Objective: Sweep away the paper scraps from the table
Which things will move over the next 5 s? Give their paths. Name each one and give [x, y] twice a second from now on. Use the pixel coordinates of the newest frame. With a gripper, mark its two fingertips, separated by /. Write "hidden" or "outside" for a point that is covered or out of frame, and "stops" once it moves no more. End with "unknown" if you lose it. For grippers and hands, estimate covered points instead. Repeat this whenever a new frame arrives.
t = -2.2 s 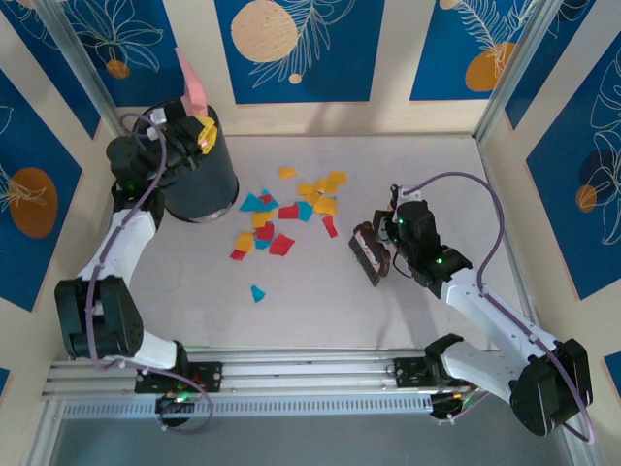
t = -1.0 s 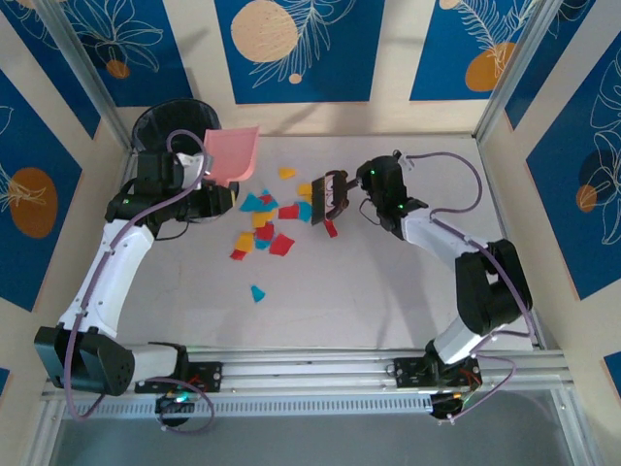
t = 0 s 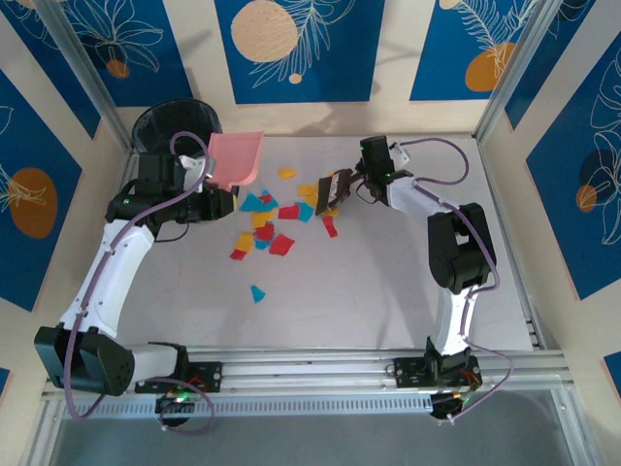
pink dustpan: [234, 163] [244, 169] [261, 183] [275, 200] [278, 207] [280, 211] [281, 215] [296, 232] [310, 250] [323, 264] [332, 261]
brown cartoon hand brush: [340, 188] [351, 201] [363, 217] [372, 219] [359, 227] [361, 233] [368, 238] [382, 233] [396, 228] [407, 223] [400, 216]
red paper strip: [330, 226] [340, 237] [353, 253] [362, 264] [364, 266] hidden hidden hidden hidden [370, 255] [370, 255]
red paper scrap: [288, 212] [299, 216] [315, 224] [321, 228] [320, 228] [321, 226] stops
blue paper scrap: [304, 211] [314, 219] [328, 231] [334, 235] [334, 235] [335, 232] [337, 228] stops
yellow paper scrap: [329, 208] [340, 221] [356, 238] [364, 246] [366, 247] hidden hidden hidden hidden [369, 243] [369, 243]
yellow paper scrap: [313, 200] [326, 211] [342, 226] [351, 233] hidden hidden hidden hidden hidden [357, 231] [356, 232]
yellow paper scrap: hidden hidden [356, 217] hidden [375, 226] stops
robot's left gripper: [230, 204]/[236, 203] [235, 208]/[241, 207] [248, 222]/[254, 223] [255, 235]/[261, 237] [253, 241]/[260, 244] [254, 243]/[261, 245] [254, 246]/[261, 249] [259, 257]/[266, 260] [274, 279]/[279, 284] [290, 279]/[295, 284] [300, 275]/[304, 280]
robot's right gripper: [369, 163]/[374, 169] [382, 175]/[387, 181] [397, 192]/[403, 198] [404, 191]/[411, 196] [379, 184]/[386, 187] [367, 209]/[373, 210] [380, 200]/[387, 200] [385, 194]/[392, 195] [407, 192]/[415, 194] [415, 189]/[424, 190] [403, 181]/[412, 181]

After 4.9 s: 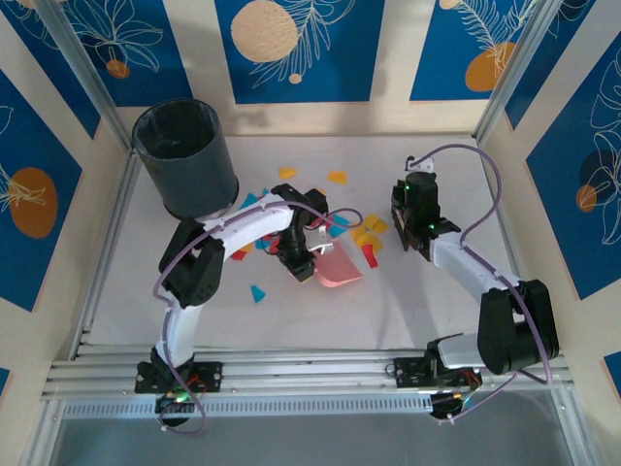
pink dustpan: [331, 262] [337, 258] [341, 255] [343, 250] [342, 251] [333, 250] [329, 249] [330, 246] [331, 244] stops
brown cartoon hand brush: [403, 217] [390, 216] [384, 219] [376, 231] [370, 234] [376, 235] [391, 222] [380, 219] [368, 215] [362, 217] [358, 219]
red paper strip: [370, 255] [370, 255] [370, 255] [365, 254] [360, 260] [332, 265] [333, 257] [334, 256] [335, 255] stops
yellow paper scrap: [369, 243] [369, 243] [368, 243] [356, 249] [349, 254] [344, 248] [342, 247] [342, 245] [342, 244] [337, 244] [332, 245]
yellow paper scrap: [357, 232] [354, 231] [352, 229] [349, 229] [342, 225] [343, 228] [345, 229] [344, 228] [343, 226] [339, 230] [335, 235]
yellow paper scrap: [376, 223] [373, 224] [366, 227] hidden hidden hidden hidden hidden hidden hidden [343, 255]
robot's left gripper: [298, 276]/[303, 281] [302, 272]/[306, 276] [305, 267]/[309, 272] [306, 263]/[311, 268] [305, 265]/[310, 269] [297, 264]/[302, 268] [294, 263]/[299, 268] [294, 263]/[299, 268] [298, 259]/[303, 264] stops
robot's right gripper: [406, 182]/[415, 182] [388, 182]/[396, 181] [377, 187]/[385, 186] [372, 194]/[380, 192] [371, 197]/[379, 195] [378, 197]/[386, 196] [396, 186]/[404, 186] [384, 181]/[392, 180] [365, 181]/[373, 180] [358, 184]/[366, 183] [356, 186]/[364, 185]

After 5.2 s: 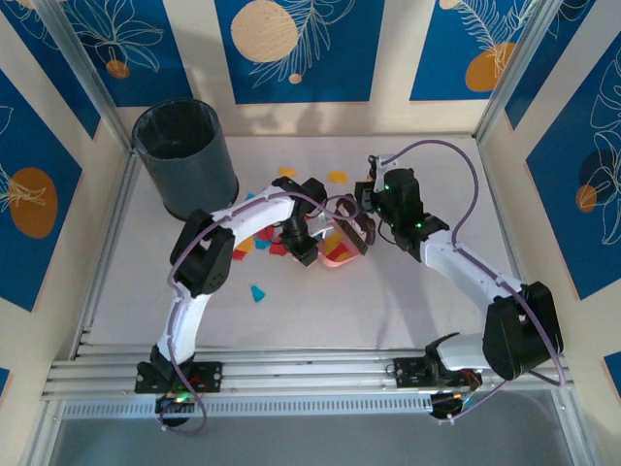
pink dustpan: [336, 245] [335, 246] [338, 230] [325, 196] [294, 166] [262, 135] [231, 105] [222, 102] [214, 99] [208, 100] [202, 101]
brown cartoon hand brush: [356, 220] [376, 224] [383, 231] [383, 232] stops
red paper strip: [338, 251] [337, 253] [340, 239] [329, 207] [299, 173] [269, 140] [239, 107] hidden hidden hidden hidden
yellow paper scrap: [330, 246] [330, 247] [333, 234] [322, 201] [290, 171] [258, 141] [226, 112] [216, 111] [207, 110] [202, 113] hidden
yellow paper scrap: [334, 237] [334, 239] [338, 224] [325, 191] [292, 162] [258, 134] [225, 105] hidden hidden hidden hidden
yellow paper scrap: [343, 255] [342, 257] [344, 243] [335, 210] [305, 174] [275, 138] [244, 103] hidden hidden hidden hidden
robot's left gripper: [302, 260]/[307, 264] [302, 262]/[306, 266] [304, 249]/[309, 254] [295, 224]/[301, 228] [279, 193]/[286, 196] [253, 164]/[260, 165] [232, 148]/[238, 145] [223, 142]/[227, 137] [227, 137]/[228, 131] [227, 136]/[226, 129] [222, 129]/[219, 123]
robot's right gripper: [360, 183]/[368, 182] [380, 188]/[388, 188] [388, 196]/[396, 196] stops

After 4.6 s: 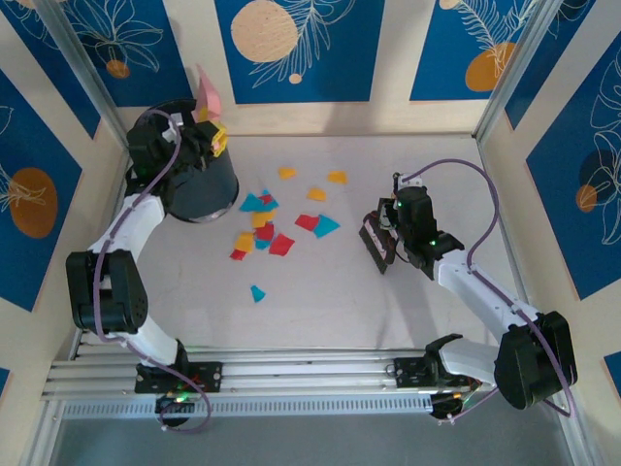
pink dustpan: [208, 101] [201, 101] [193, 96] [192, 98] [200, 97] [203, 124] [200, 149] [201, 151] [204, 155] [224, 167] [244, 178]
brown cartoon hand brush: [381, 236] [381, 236] [381, 236] [381, 236] [354, 235] [305, 248] [259, 273] [259, 274] [285, 246] [310, 239] [335, 233]
red paper scrap: [307, 222] [307, 222] [307, 222] [307, 222] [307, 222] hidden hidden hidden [307, 222] [315, 216] [323, 210]
blue paper scrap: [326, 226] [326, 226] [326, 226] [326, 226] hidden [326, 226] hidden hidden [326, 226] [333, 218] [339, 210]
red paper scrap: [264, 231] [264, 231] [264, 231] [264, 231] [264, 231] [264, 231] hidden hidden [264, 231] [272, 225] [281, 219]
blue paper scrap: [263, 242] [263, 242] [263, 242] [263, 242] [263, 242] hidden [263, 242] [263, 242] [263, 242] [274, 234] [285, 226]
robot's left gripper: [226, 135]/[225, 128] [221, 129]/[218, 122] [215, 121]/[210, 114] [215, 122]/[210, 116] [222, 128]/[222, 122] [214, 170]/[219, 168] [202, 191]/[209, 190] [200, 193]/[207, 191] [202, 196]/[209, 195] [222, 203]/[229, 203] [243, 217]/[249, 219]
robot's right gripper: [386, 200]/[395, 201] [387, 200]/[395, 201] [387, 200]/[395, 201] [387, 200]/[395, 201] [376, 198]/[384, 199] [312, 206]/[318, 205] [255, 227]/[261, 225] [255, 232]/[260, 230] [293, 204]/[299, 205] [341, 197]/[347, 199] [375, 200]/[381, 204]

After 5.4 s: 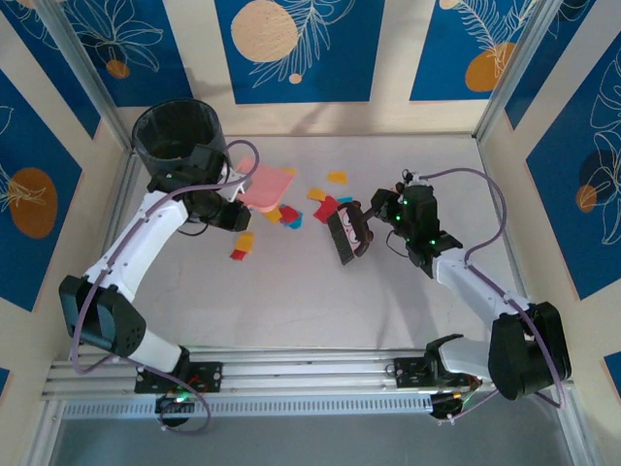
pink dustpan: [260, 187] [262, 192] [266, 197] [277, 211] [290, 227] [300, 241] [310, 255] [316, 259] [321, 257] [326, 251] [329, 248]
brown cartoon hand brush: [355, 228] [346, 208] [348, 205] [359, 218] [371, 221] [384, 214] [397, 208] [392, 208] [379, 212] [369, 217] [364, 224]
red paper scrap: [330, 205] hidden hidden hidden hidden hidden [356, 226] [356, 226] [354, 227] [345, 230] [338, 231]
blue paper scrap: [344, 204] hidden hidden hidden hidden hidden [366, 218] [366, 218] [364, 219] [356, 223] [349, 229]
small blue paper scrap: hidden [335, 228] hidden [354, 251] stops
red paper scrap: [325, 214] [325, 214] [329, 215] [340, 228] [346, 235] [348, 236] [349, 237] [349, 237] [349, 237] [345, 240] [338, 241]
yellow paper scrap: [316, 194] [316, 194] [322, 195] [333, 206] [339, 213] [340, 214] [340, 214] [341, 215] [338, 215] [333, 215] [330, 215]
robot's left gripper: [239, 221]/[246, 224] [238, 226]/[245, 229] [239, 227]/[247, 230] [249, 239]/[256, 242] [260, 254]/[265, 258] [271, 275]/[276, 280] [278, 273]/[282, 278] [283, 271]/[287, 276] [288, 268]/[292, 273] [292, 264]/[297, 268] [294, 261]/[299, 266]
robot's right gripper: [378, 193]/[385, 196] [369, 170]/[374, 174] [372, 174]/[377, 178] [387, 188]/[393, 193] [384, 186]/[391, 190] [399, 176]/[408, 178] [409, 168]/[418, 169] [396, 175]/[405, 175] [380, 178]/[388, 178] [366, 186]/[375, 185] [365, 191]/[373, 190]

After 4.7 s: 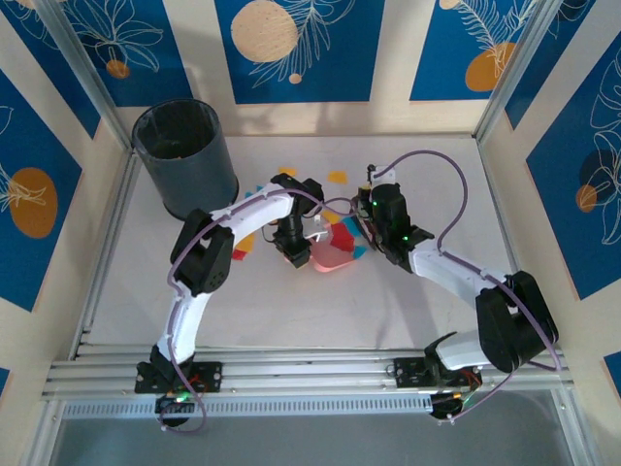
pink dustpan: [328, 249] [329, 248] [329, 248] [323, 256] [321, 258] [320, 253] [318, 248] [316, 243] stops
brown cartoon hand brush: [366, 219] [363, 227] [359, 232] [370, 232] [365, 228] [364, 224] [364, 219] [359, 210] [352, 197] [344, 197] [336, 203]
red paper scrap: [341, 232] [336, 231] [332, 238] [330, 243] [329, 244] [324, 244] [318, 244] [315, 241] [312, 236] stops
blue paper scrap: [351, 226] [347, 230] [343, 238] [338, 239] [337, 239] [331, 237] [325, 235] [321, 231] [318, 226] stops
small blue paper scrap: [359, 251] [355, 251] [348, 253] [344, 261] [344, 262] [340, 257] [336, 252] [332, 246] [328, 241] stops
red paper scrap: [343, 241] [336, 242] [332, 246] [330, 250] [330, 251] [326, 251] [322, 251] [319, 247] [316, 242] stops
robot's left gripper: [293, 263]/[298, 267] [295, 261]/[300, 265] [295, 261]/[300, 266] [289, 269]/[294, 274] [288, 272]/[292, 276] [292, 267]/[296, 271] [289, 265]/[293, 269] [282, 259]/[287, 263] stops
robot's right gripper: [366, 188]/[374, 187] [363, 194]/[371, 193] [358, 198]/[366, 197] [373, 199]/[382, 199] [367, 195]/[375, 195] [353, 198]/[361, 197] [362, 193]/[370, 193] [368, 165]/[376, 165] [349, 162]/[357, 160] [339, 165]/[346, 163] [328, 174]/[336, 171]

